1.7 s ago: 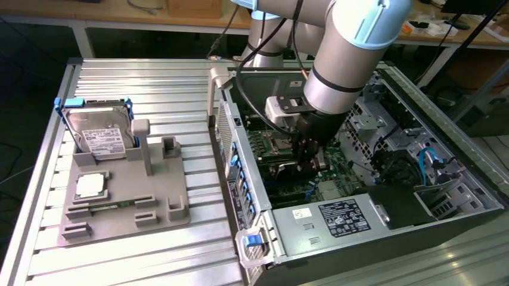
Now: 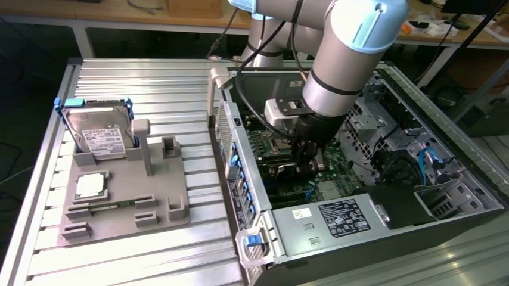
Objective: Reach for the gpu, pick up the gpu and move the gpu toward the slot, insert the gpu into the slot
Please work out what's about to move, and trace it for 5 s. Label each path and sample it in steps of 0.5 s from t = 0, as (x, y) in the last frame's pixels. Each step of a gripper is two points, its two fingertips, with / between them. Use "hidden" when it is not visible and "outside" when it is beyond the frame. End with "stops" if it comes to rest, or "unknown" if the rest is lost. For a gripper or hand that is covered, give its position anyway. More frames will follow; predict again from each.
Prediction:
gripper: (291, 167)/(294, 174) (290, 167)/(293, 174) (290, 168)/(292, 175) (289, 169)/(291, 176) (289, 169)/(292, 176) (289, 169)/(292, 176) (289, 165)/(293, 177) (291, 160)/(296, 173) (293, 158)/(297, 169) (296, 160)/(297, 163) (296, 161)/(296, 162)

